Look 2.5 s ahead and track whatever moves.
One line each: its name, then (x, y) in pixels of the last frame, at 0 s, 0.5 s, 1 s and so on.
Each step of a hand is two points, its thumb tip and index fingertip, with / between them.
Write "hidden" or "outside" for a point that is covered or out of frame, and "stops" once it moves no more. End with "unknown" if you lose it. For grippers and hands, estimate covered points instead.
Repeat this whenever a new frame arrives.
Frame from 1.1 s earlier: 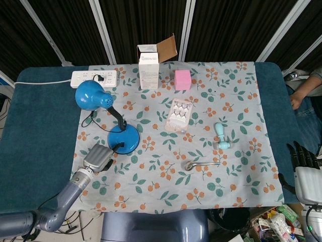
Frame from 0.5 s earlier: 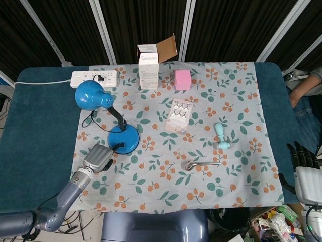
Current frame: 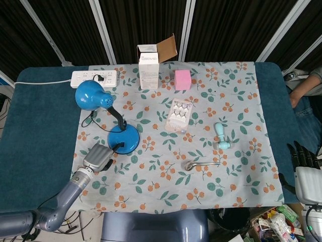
left robot hand: (112, 160)/(123, 145) (112, 160)/(123, 145) (113, 160)/(123, 145) (113, 160)/(123, 144) (97, 158)/(107, 132) (55, 158)/(58, 127)

